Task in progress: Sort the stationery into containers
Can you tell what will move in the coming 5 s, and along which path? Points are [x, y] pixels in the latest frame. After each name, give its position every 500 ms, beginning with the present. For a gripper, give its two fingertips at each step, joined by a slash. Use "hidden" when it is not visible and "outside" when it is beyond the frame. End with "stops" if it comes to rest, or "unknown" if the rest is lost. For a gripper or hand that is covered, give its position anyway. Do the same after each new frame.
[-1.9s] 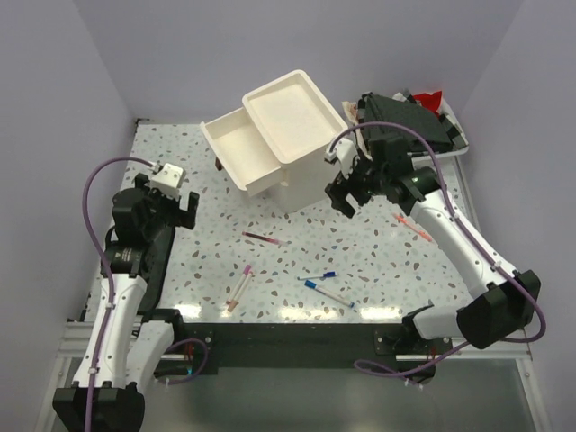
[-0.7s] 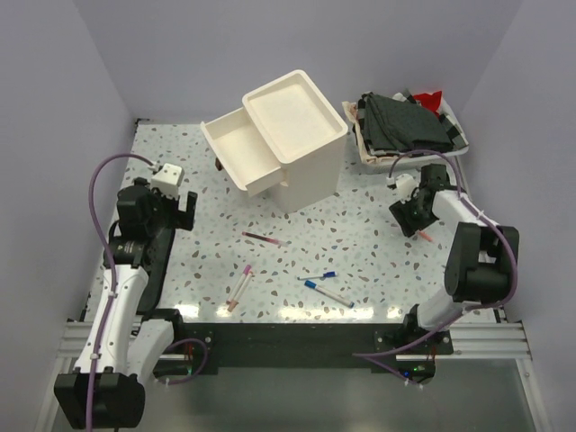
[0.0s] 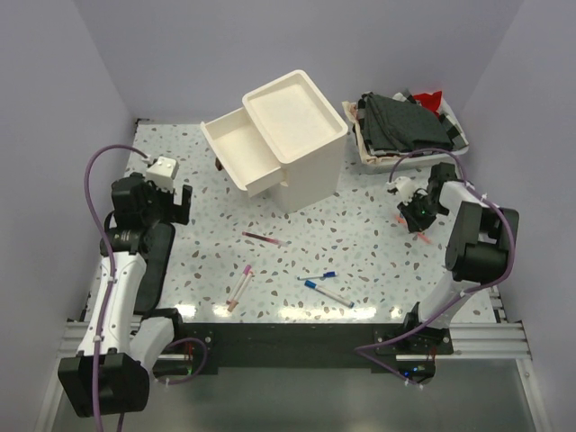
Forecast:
thin orange pen: [412, 229] [399, 192] [332, 138] [267, 131] [246, 147] [235, 163] hidden hidden hidden hidden hidden
short blue-capped pen: [318, 276] [318, 276] [318, 276] [318, 276] [318, 276] [318, 276] [318, 276] [318, 276] [317, 275] [308, 259] [261, 178]
robot's left gripper: [157, 194]/[190, 203] [159, 191]/[192, 201] [148, 193]/[182, 195] [139, 198]/[174, 197] [136, 202]/[171, 199] [137, 199]/[172, 197] [144, 201]/[177, 200] stops
robot's right gripper: [409, 230]/[410, 229] [408, 205]/[408, 204] [343, 135]/[344, 134] [259, 134]/[260, 134] [245, 147]/[249, 145] [265, 164]/[276, 152] [332, 250]/[334, 236] [332, 269]/[330, 255] [330, 277]/[327, 263] [328, 273]/[328, 273] [275, 180]/[276, 179]

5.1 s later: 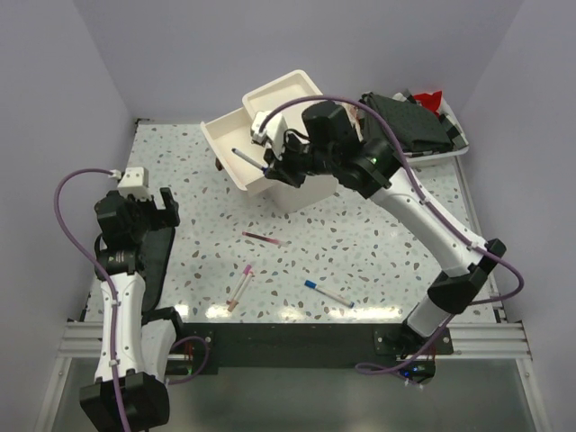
short blue-capped pen: [251, 161] [234, 160] hidden hidden [256, 166] stops
dark red pen: [265, 239] [265, 239] [265, 239] [265, 239] [265, 239] [265, 239] [264, 243] [253, 197] [237, 160] [239, 138] [243, 155]
robot's right gripper: [267, 171]/[267, 170] [243, 171]/[243, 170] [240, 167]/[254, 149] [292, 238]/[293, 221] [291, 255]/[291, 243] [278, 247]/[278, 240] [276, 242]/[276, 242] [288, 221]/[288, 220] [239, 169]/[240, 168] [239, 156]/[257, 146] [294, 233]/[300, 214]

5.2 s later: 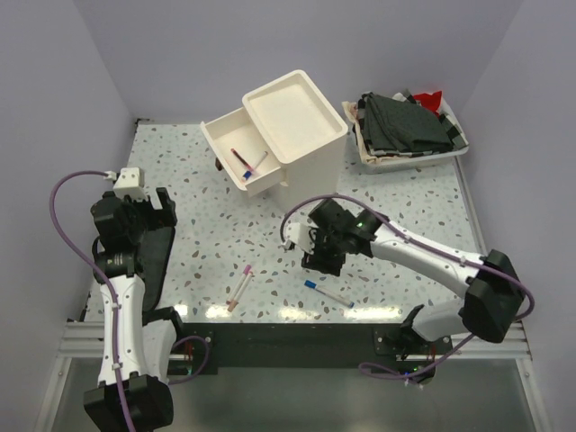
white marker with blue ends: [328, 293] [328, 293] [309, 267] [276, 222] [232, 166] [248, 157] stops
robot's right gripper: [322, 271]/[324, 254] [321, 292]/[322, 275] [318, 285]/[318, 284] [266, 208]/[266, 206] [222, 158]/[223, 156] [232, 145]/[248, 122] [259, 243]/[252, 222] [263, 295]/[253, 285] [251, 289]/[241, 279] [250, 289]/[243, 282] [257, 289]/[257, 289]

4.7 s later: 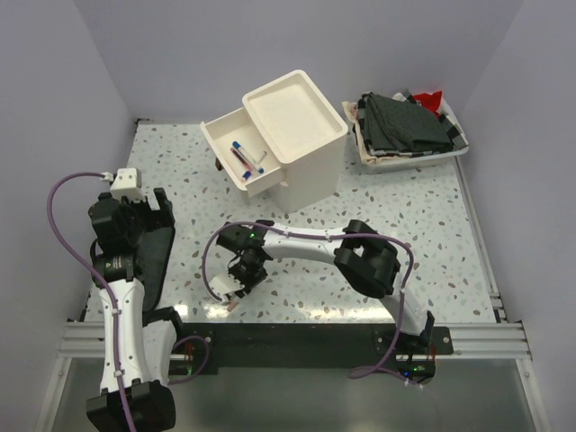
peach-capped marker: [240, 292] [243, 274] [212, 119] [226, 117] hidden [236, 156] stops
pink-capped marker: hidden [239, 284] [239, 284] [239, 284] [239, 284] [239, 284] [239, 284] [238, 284] [233, 259] [224, 186] [221, 145]
robot's right gripper: [250, 288]/[247, 285] [253, 267]/[253, 266] [224, 125]/[225, 123] [233, 127]/[234, 126] [223, 151]/[238, 137] [259, 276]/[248, 261] [260, 279]/[249, 269] [253, 277]/[243, 269] [254, 275]/[254, 275] [247, 202]/[247, 202] [231, 150]/[231, 150]

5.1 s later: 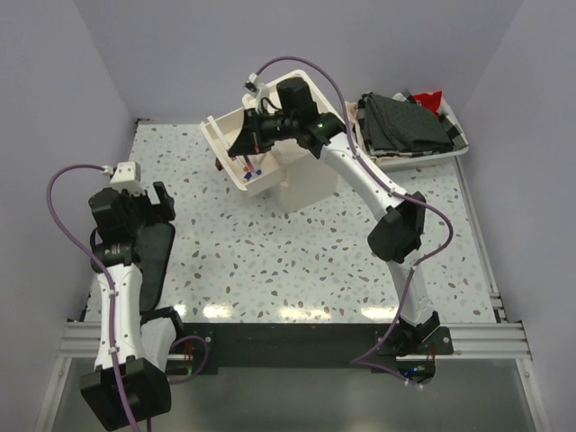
short blue-capped pen: [256, 166] [256, 166] [256, 166] [256, 166] [256, 166] [256, 166] [256, 166] [258, 164] [266, 156] hidden hidden
dark red pen: [247, 159] [247, 159] [247, 159] [247, 159] [247, 159] [247, 159] [247, 159] [248, 158] [259, 149] hidden hidden
white marker with blue ends: [251, 156] [251, 156] [251, 156] [251, 156] [251, 156] [251, 156] [251, 156] [253, 155] [263, 146] hidden hidden
peach-capped marker: [236, 156] [238, 154] [239, 154] [239, 154] [239, 154] [239, 154] [239, 154] [240, 153] [250, 144] hidden hidden
pink-capped marker: [221, 138] [233, 166] [233, 166] [233, 166] [233, 166] [233, 166] [233, 166] [235, 165] [244, 155] hidden hidden
cream drawer with brown handle: [245, 150] [245, 150] [245, 150] [245, 150] [245, 150] [245, 150] [245, 150] [247, 149] [259, 142] [271, 138] [282, 134]
robot's left gripper: [139, 202]/[172, 198] [139, 202]/[172, 198] [143, 199]/[175, 195] [145, 197]/[176, 194] [146, 197]/[177, 194] [191, 188]/[193, 189] [205, 169]/[205, 169] [220, 159]/[220, 159] [231, 147]/[231, 147] [258, 147]/[258, 147] [268, 152]/[268, 152]
robot's right gripper: [230, 152]/[231, 152] [234, 135]/[250, 129] [282, 100]/[307, 82] [319, 94]/[340, 79] [317, 108]/[329, 98] [326, 110]/[332, 105] [326, 110]/[331, 106] [326, 110]/[331, 106] [329, 109]/[334, 105] [330, 107]/[335, 104] [322, 108]/[326, 105]

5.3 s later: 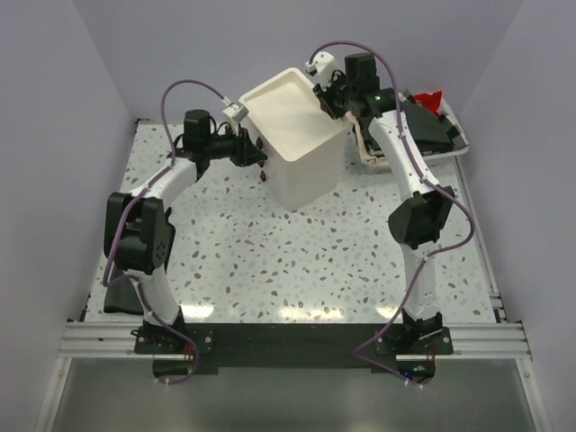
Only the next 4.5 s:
cream drawer with brown handle: [290, 131] [278, 131] [266, 131] [266, 132] [266, 132] [267, 129] [268, 123] [270, 121] stops
cream drawer cabinet: [296, 139] [282, 138] [269, 138] [269, 138] [268, 138] [269, 135] [270, 128] stops
robot's left gripper: [264, 153]/[267, 156] [234, 166]/[244, 174] [207, 122]/[226, 133] [213, 94]/[227, 102] [223, 102]/[227, 104] [223, 108]/[227, 109] [225, 108]/[230, 109] [226, 107]/[232, 108] [221, 100]/[252, 104] [150, 111]/[189, 114]
robot's right gripper: [320, 109]/[324, 104] [301, 105]/[303, 99] [279, 106]/[290, 82] [297, 81]/[322, 61] [312, 111]/[341, 108] [313, 121]/[320, 123] [312, 99]/[320, 99] [309, 89]/[320, 88] [306, 79]/[332, 76] [336, 120]/[371, 112]

